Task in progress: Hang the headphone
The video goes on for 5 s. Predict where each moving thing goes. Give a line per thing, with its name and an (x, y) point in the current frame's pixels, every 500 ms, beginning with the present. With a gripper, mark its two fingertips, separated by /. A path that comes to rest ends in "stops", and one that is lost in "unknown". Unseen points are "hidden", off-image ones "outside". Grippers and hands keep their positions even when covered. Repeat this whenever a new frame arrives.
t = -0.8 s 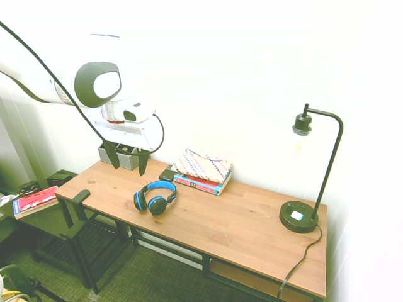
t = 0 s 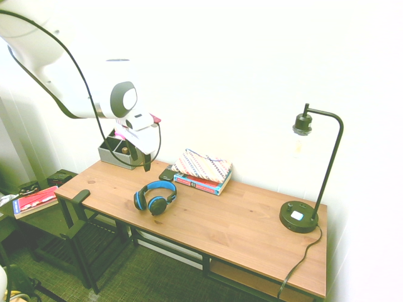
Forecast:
black and blue headphones: (155, 198) (155, 198) (155, 198) (155, 197) (158, 192) (141, 176) (92, 176) (60, 211) (65, 231) (71, 235) (75, 237)
gripper: (147, 169)/(136, 159) (153, 183)/(143, 173) (159, 187)/(149, 178) (159, 188)/(153, 182) (158, 184)/(156, 182) (140, 161)/(140, 160) (70, 161)/(70, 161) (36, 206)/(36, 206) (50, 224)/(50, 224) (53, 230)/(52, 230) (52, 225)/(49, 225)

